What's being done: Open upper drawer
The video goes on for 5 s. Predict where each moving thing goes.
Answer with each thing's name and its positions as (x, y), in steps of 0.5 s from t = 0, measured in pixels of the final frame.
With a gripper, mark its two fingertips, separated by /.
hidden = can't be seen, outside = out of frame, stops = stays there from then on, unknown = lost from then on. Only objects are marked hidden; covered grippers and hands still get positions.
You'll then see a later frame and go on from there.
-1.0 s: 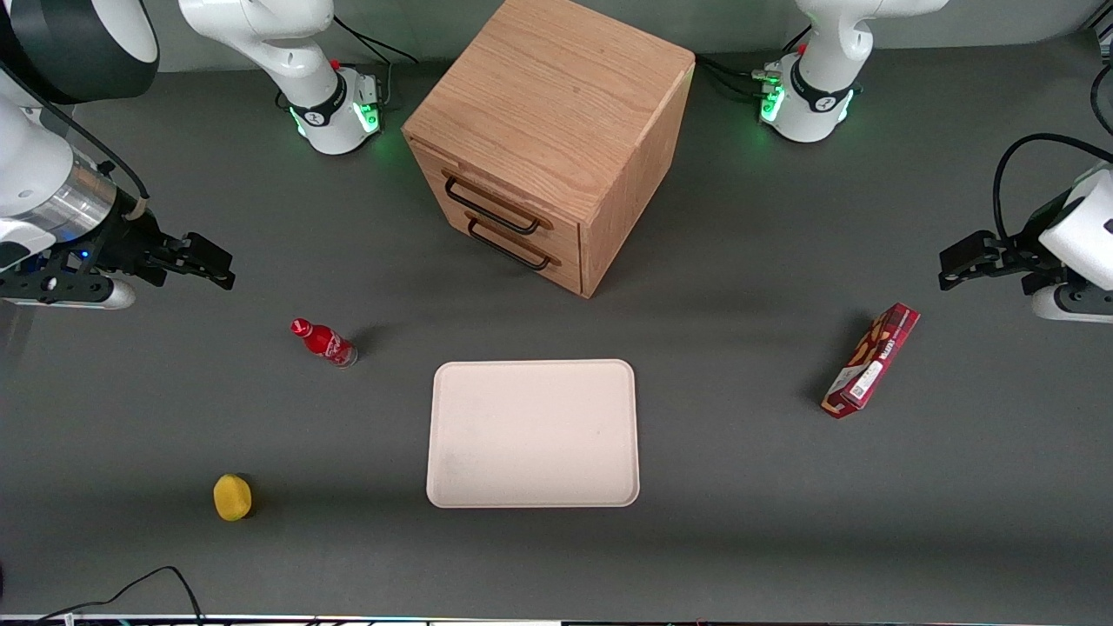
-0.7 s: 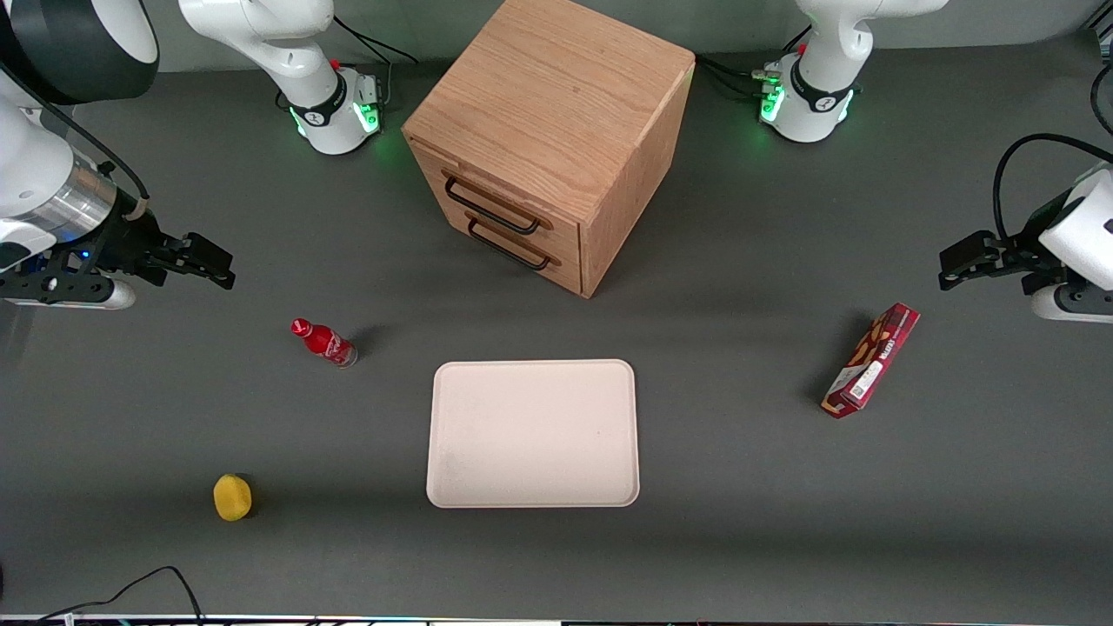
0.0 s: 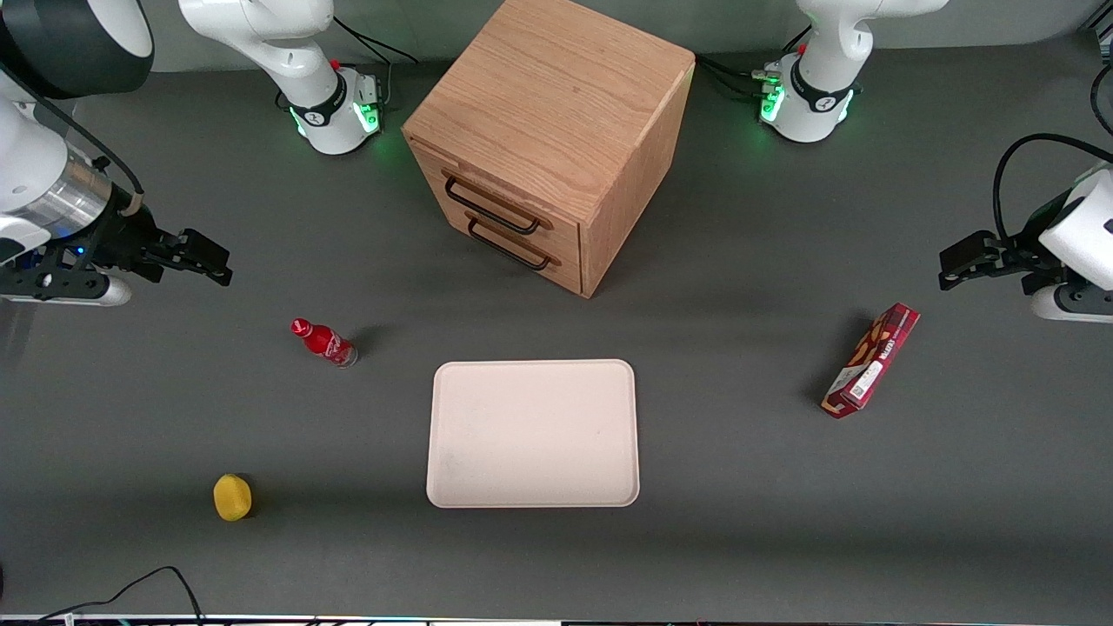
upper wooden drawer with black handle: (539, 139) (539, 139) (539, 139) (539, 139) (539, 139) (539, 139) (539, 139) (536, 144) (521, 164) (506, 185) (494, 203)
gripper: (163, 277)/(227, 280) (247, 239)/(316, 227) (362, 238)/(410, 192) (429, 245)/(465, 198) (454, 252)/(485, 207) (460, 253)/(489, 208) (466, 249)/(495, 205) (463, 261)/(492, 218) (448, 287)/(476, 243) (431, 310)/(459, 266) (419, 327)/(447, 283)

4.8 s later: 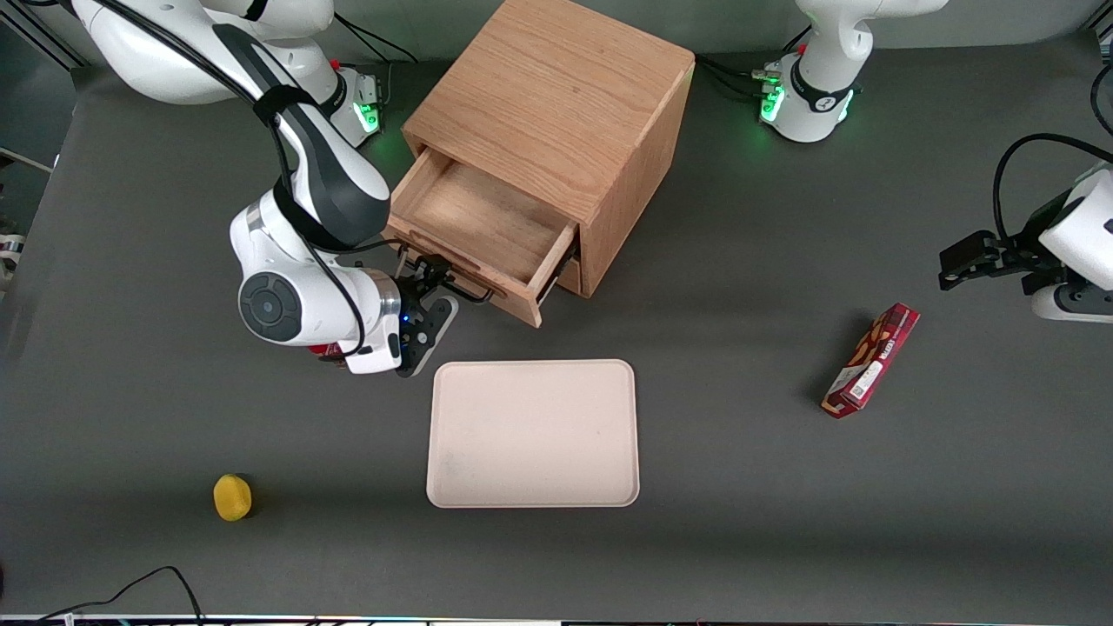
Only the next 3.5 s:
upper wooden drawer with black handle: (497, 198) (488, 211) (480, 223) (471, 235) (465, 243) stops
gripper: (422, 323)/(450, 279) (406, 336)/(433, 291) (390, 352)/(414, 304) (372, 372)/(395, 322) (355, 379)/(378, 328) (308, 360)/(344, 305) (222, 243)/(290, 219) (176, 256)/(242, 254)

